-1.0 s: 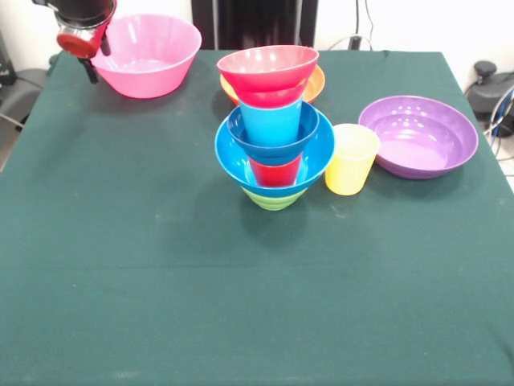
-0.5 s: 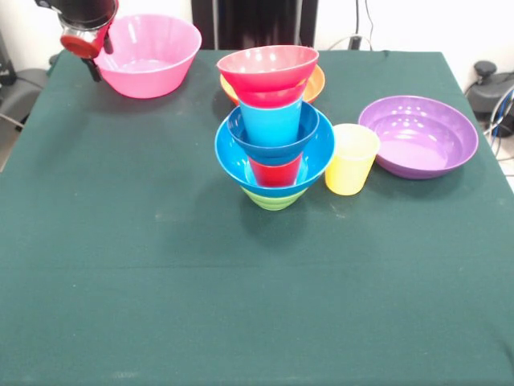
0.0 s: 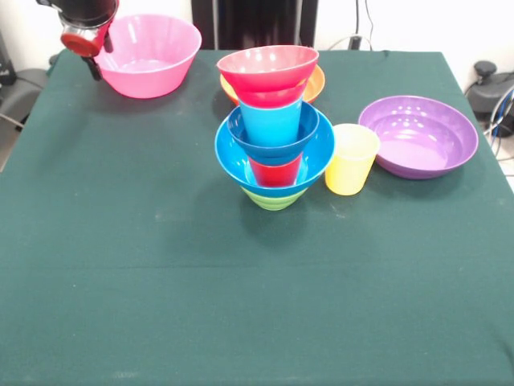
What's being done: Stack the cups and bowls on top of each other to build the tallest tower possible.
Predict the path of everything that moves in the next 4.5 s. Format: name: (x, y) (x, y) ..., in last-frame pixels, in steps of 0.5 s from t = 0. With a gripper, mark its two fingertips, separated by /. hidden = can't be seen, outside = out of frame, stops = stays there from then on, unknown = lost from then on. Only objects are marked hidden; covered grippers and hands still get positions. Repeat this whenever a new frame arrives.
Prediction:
gripper: (112, 51)/(104, 71) (116, 42)/(108, 61) (133, 25)/(122, 44) (175, 23)/(163, 40) (226, 9)/(213, 25) outside outside (389, 6)/(379, 16) (402, 20)/(390, 32) (396, 44)/(387, 55)

